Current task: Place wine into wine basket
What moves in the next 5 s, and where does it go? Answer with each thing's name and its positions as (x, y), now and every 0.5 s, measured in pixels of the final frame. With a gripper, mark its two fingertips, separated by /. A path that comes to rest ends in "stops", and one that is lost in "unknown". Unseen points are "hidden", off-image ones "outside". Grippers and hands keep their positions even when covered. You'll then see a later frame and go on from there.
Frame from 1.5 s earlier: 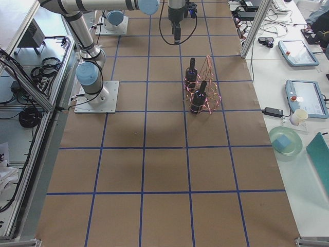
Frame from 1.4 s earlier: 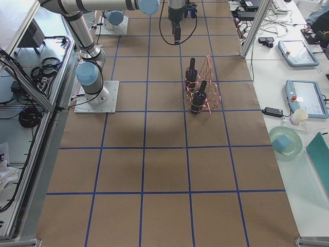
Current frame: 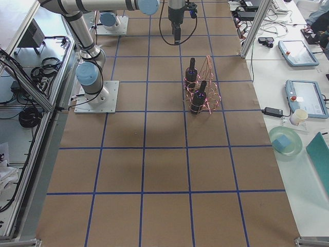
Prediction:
dark wine bottle: hidden hidden (163, 32) (160, 35) (157, 39) (155, 40) stops
robot's left gripper: outside (171, 7)/(171, 9) (164, 18)/(163, 21) (159, 24)/(158, 26) (158, 25)/(157, 27) (158, 25)/(157, 28) (159, 24)/(157, 28) (168, 11)/(166, 18) outside outside outside
robot's right gripper: (174, 35)/(176, 45) (174, 36)/(176, 46) (174, 36)/(176, 46) (174, 36)/(176, 46) (177, 34)/(179, 44) (179, 34)/(181, 44) (177, 34)/(179, 44) (177, 34)/(179, 44) (172, 26)/(174, 36) (165, 18)/(166, 27) (161, 19)/(162, 27)

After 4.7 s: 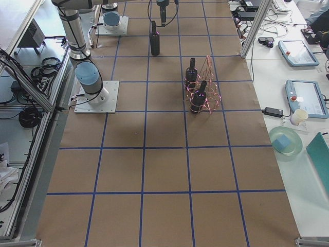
dark wine bottle: (155, 41) (155, 41) (155, 41) (155, 41) (155, 41) (156, 40) (158, 38) (159, 37) (163, 43) (171, 53) (179, 64)
robot's right gripper: (162, 19)/(163, 27) (159, 21)/(159, 28) (154, 25)/(155, 32) (154, 26)/(154, 32) (154, 27)/(154, 32) (154, 29)/(155, 32) (154, 27)/(155, 30) (158, 23)/(159, 26) (162, 28)/(163, 31) (163, 42)/(164, 46) (175, 52)/(177, 56)

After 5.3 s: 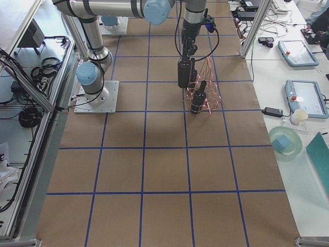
dark wine bottle: (185, 70) (192, 71) (197, 72) (198, 74) (198, 75) (197, 77) (196, 79) (196, 80) (195, 82) (195, 84) (194, 86)
robot's right gripper: (185, 55)/(187, 60) (194, 58)/(196, 63) (198, 58)/(200, 62) (198, 59)/(200, 63) (198, 61)/(201, 65) (198, 63)/(201, 67) (198, 64)/(200, 68) (197, 66)/(200, 70) (197, 70)/(200, 74) (198, 73)/(201, 77) (197, 73)/(199, 78)

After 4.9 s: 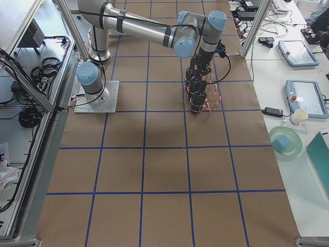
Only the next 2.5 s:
robot's right gripper: (197, 74)/(199, 78) (198, 68)/(203, 79) (197, 53)/(203, 64) (185, 29)/(188, 39) (180, 26)/(182, 36) (180, 24)/(180, 34)

